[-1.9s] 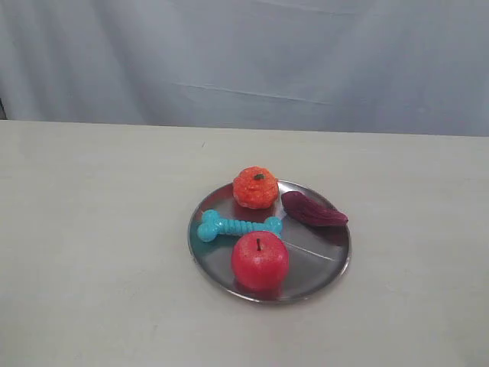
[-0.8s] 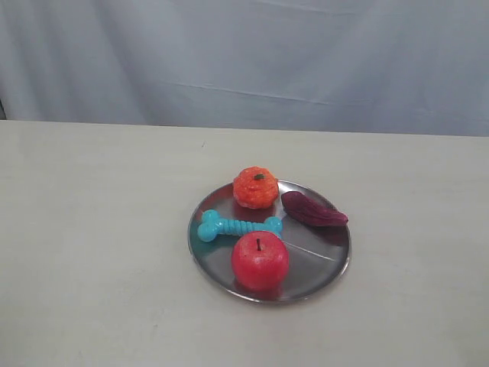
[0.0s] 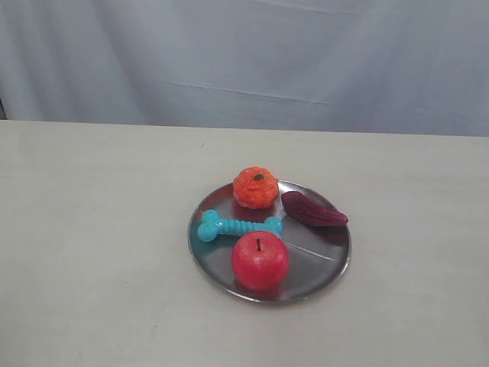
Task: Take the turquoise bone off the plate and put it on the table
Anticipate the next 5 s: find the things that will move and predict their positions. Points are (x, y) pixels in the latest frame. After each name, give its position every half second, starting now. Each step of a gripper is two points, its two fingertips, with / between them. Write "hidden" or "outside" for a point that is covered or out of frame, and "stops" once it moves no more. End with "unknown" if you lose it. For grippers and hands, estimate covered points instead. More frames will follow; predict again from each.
red apple: (260, 261) (260, 261) (260, 261) (260, 261) (260, 261) (260, 261) (260, 261) (260, 261) (269, 265) stops
robot's right gripper: outside outside outside (268, 118)/(269, 118) (241, 187)/(241, 187) (213, 220)/(219, 196) (218, 233)/(224, 205) (217, 234)/(225, 207) (228, 245)/(235, 220) (228, 246)/(236, 220) (229, 239)/(235, 223)

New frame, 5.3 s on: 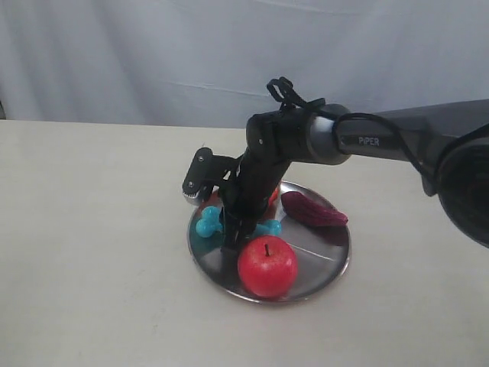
turquoise toy bone: (238, 226) (240, 159) (296, 133) (371, 158) (389, 194) (388, 214) (382, 229) stops
robot's right gripper: (228, 236)/(234, 220) (221, 158)/(232, 142) (283, 131)/(301, 122) (357, 160)/(377, 157) (382, 188)/(402, 188) (373, 216)/(392, 215) (371, 220)/(390, 219) (370, 225)/(388, 224) (359, 220)/(395, 219) (367, 166)/(410, 166) (453, 99)/outside

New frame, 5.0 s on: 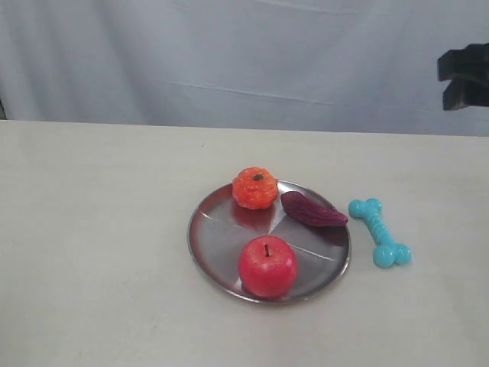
robot's right gripper: (453, 99)/outside outside outside outside outside outside outside stops

